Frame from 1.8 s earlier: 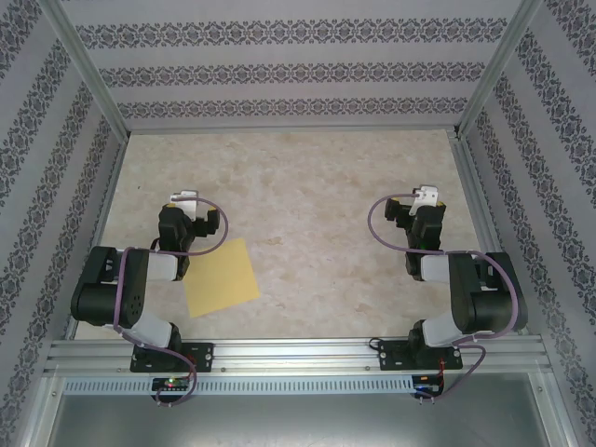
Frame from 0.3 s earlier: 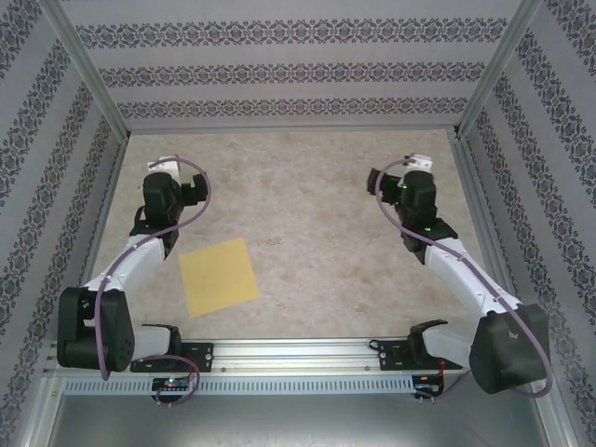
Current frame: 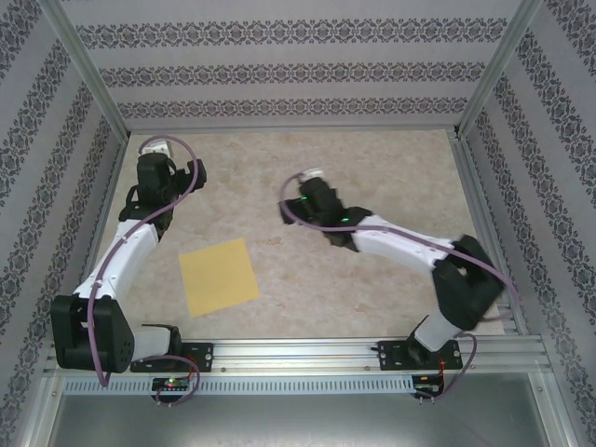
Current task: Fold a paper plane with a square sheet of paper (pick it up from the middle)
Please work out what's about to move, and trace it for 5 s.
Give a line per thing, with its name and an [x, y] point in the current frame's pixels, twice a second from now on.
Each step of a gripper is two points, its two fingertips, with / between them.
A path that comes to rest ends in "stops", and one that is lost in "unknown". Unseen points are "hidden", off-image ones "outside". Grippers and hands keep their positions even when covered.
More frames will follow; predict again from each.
yellow paper sheet: [218, 277] [218, 277] [224, 275] [283, 246] [298, 239] stops
robot's left gripper: [162, 175]/[195, 166] [156, 184]/[189, 171] [162, 188]/[194, 175] [164, 189]/[195, 177] [175, 201]/[204, 188] [178, 202]/[207, 188] stops
robot's right gripper: [287, 204]/[319, 197] [232, 259]/[255, 237] [242, 268]/[262, 243] [307, 230]/[333, 215] [293, 229]/[320, 214] [287, 242]/[311, 226] [287, 245]/[309, 230] [288, 244]/[305, 232] [289, 242]/[305, 232] [286, 239]/[311, 223] [289, 243]/[312, 229]

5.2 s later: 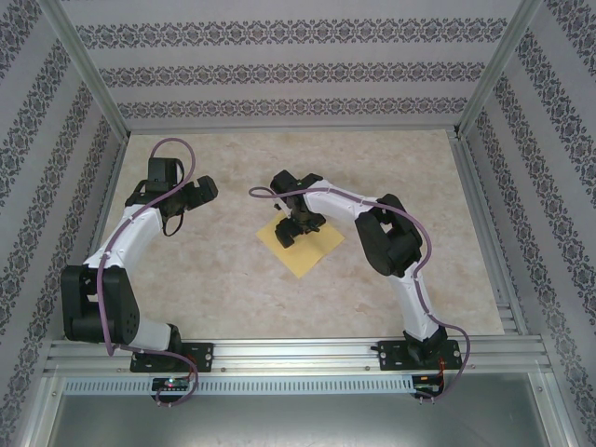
yellow paper sheet: [300, 237] [302, 235] [272, 230] [283, 232] [293, 234] stops
robot's left gripper: [182, 204]/[210, 190] [184, 205]/[212, 191] [207, 223]/[229, 209] [227, 225]/[247, 212] [242, 230]/[258, 219] [258, 230]/[268, 223] [263, 222]/[269, 217] [263, 220]/[267, 217] [270, 222]/[274, 219] stops
robot's right gripper: [290, 243]/[311, 230] [296, 237]/[306, 232] [268, 228]/[275, 229] [284, 231]/[303, 232] [291, 231]/[310, 229] [292, 233]/[310, 230] [290, 236]/[310, 231] stops

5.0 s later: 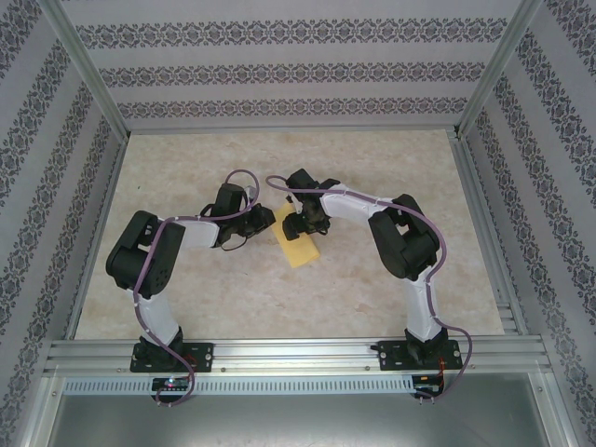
robot's right gripper: [291, 238]/[310, 232] [291, 238]/[310, 232] [291, 238]/[310, 232] [290, 237]/[310, 232] [291, 237]/[310, 232] [291, 237]/[311, 233] [291, 237]/[311, 233] [289, 235]/[309, 231] [288, 218]/[304, 218] [284, 224]/[285, 224] [287, 226]/[289, 226]

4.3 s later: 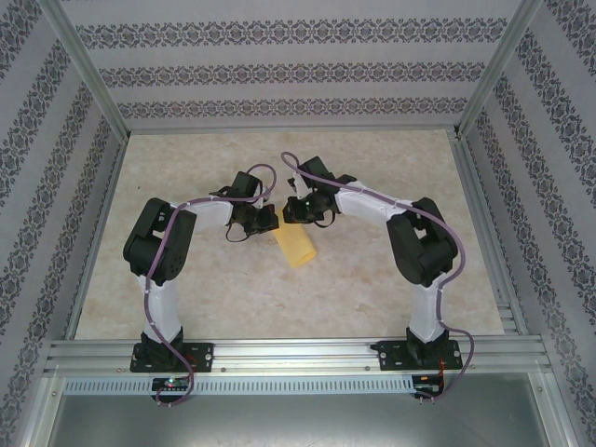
robot's left gripper: [276, 228]/[277, 228] [276, 228]/[276, 228] [276, 228]/[276, 228] [276, 228]/[276, 228] [276, 228]/[276, 228] [276, 228]/[276, 228] [276, 229]/[277, 228] [276, 229]/[277, 228] [278, 229]/[278, 229] [279, 229]/[279, 229] [280, 217]/[284, 216]
robot's right gripper: [285, 220]/[288, 220] [284, 226]/[286, 226] [293, 227]/[294, 227] [297, 229]/[299, 229] [291, 220]/[294, 220] [296, 236]/[296, 236] [303, 242]/[304, 242] [312, 249]/[313, 249] [316, 253]/[317, 253] [316, 255]/[317, 255] [302, 263]/[304, 264]

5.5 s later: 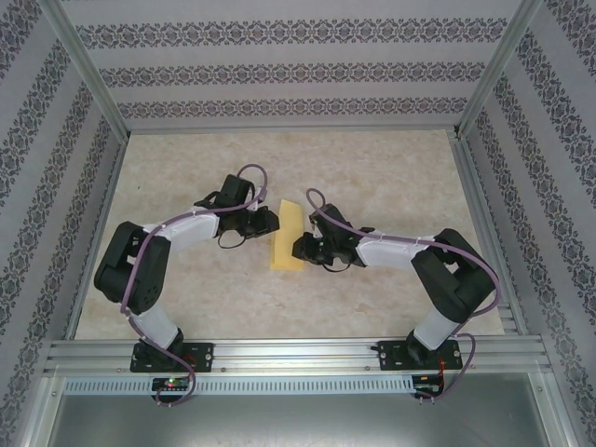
robot's left gripper: [275, 229]/[279, 227] [272, 224]/[275, 223] [279, 237]/[280, 237] [282, 248]/[282, 248] stops
robot's right gripper: [294, 254]/[298, 255] [288, 233]/[291, 234] [285, 237]/[287, 238] [285, 239]/[287, 239] [286, 240]/[288, 241] [288, 237]/[290, 238] [292, 227]/[293, 228] [301, 210]/[302, 211] [291, 214]/[292, 215] [296, 218]/[296, 218] [306, 208]/[306, 208]

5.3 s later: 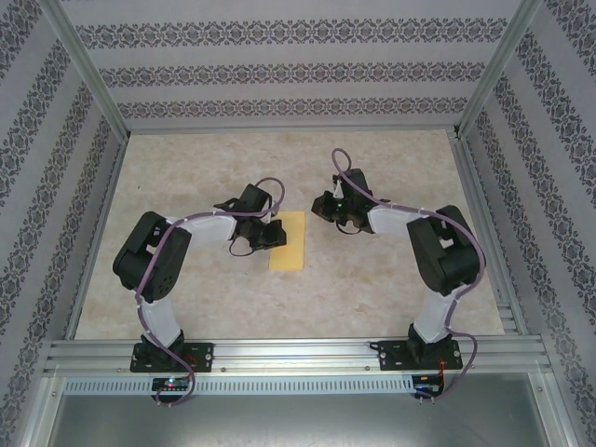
yellow paper sheet: [287, 241] [287, 241] [283, 243] [277, 247] stops
robot's left gripper: [283, 244]/[284, 244] [303, 223]/[304, 223] [295, 229]/[295, 229] [297, 218]/[297, 218] [295, 225]/[295, 225] [295, 228]/[296, 228] [292, 232]/[292, 232] [292, 233]/[292, 232] [292, 233]/[292, 232] [291, 232]/[292, 232] [272, 210]/[280, 206]
robot's right gripper: [312, 209]/[312, 209] [311, 233]/[311, 233] [310, 238]/[310, 238] [295, 235]/[296, 235] [292, 242]/[292, 243] [291, 243]/[291, 243] [288, 246]/[288, 246] [282, 260]/[282, 260] [283, 272]/[283, 272] [292, 265]/[292, 265] [289, 230]/[291, 230]

